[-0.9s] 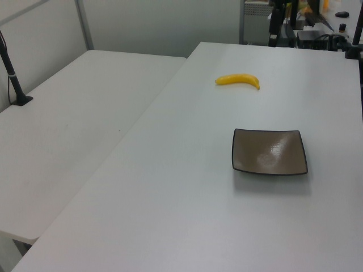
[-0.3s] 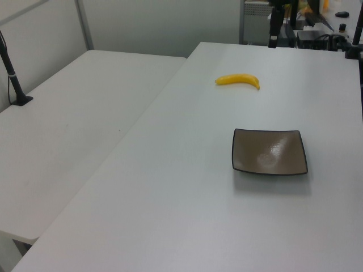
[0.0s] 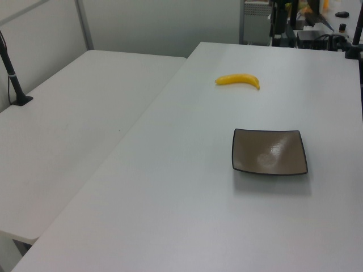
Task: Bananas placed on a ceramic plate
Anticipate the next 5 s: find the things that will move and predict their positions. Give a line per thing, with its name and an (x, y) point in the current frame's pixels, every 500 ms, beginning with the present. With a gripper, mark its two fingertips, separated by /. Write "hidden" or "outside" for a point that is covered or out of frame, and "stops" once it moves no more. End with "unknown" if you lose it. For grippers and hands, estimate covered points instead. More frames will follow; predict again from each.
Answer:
yellow banana: (238, 80) (238, 80) (238, 80) (238, 80) (238, 80) (238, 80) (238, 80) (238, 80) (239, 80) (238, 75) (243, 59)
gripper: (273, 37)/(275, 46) (270, 41)/(279, 50) (259, 36)/(265, 44) (256, 49)/(257, 56) (251, 60)/(251, 68) (247, 64)/(245, 73) (245, 70)/(243, 79) (245, 73)/(243, 81) (245, 79)/(244, 83) (244, 78)/(244, 81) (248, 59)/(247, 62)

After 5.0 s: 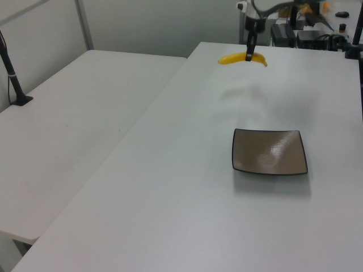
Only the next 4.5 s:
yellow banana: (243, 58) (258, 55) (268, 76) (265, 103) (263, 119) (264, 135) (267, 146) (268, 146) (268, 150) (267, 151)
gripper: (248, 58)/(248, 61) (262, 54)/(263, 56) (278, 74)/(277, 77) (277, 102)/(274, 106) (275, 119)/(271, 123) (277, 135)/(272, 139) (280, 146)/(275, 150) (280, 146)/(276, 150) (283, 144)/(275, 152) (285, 117)/(272, 129)

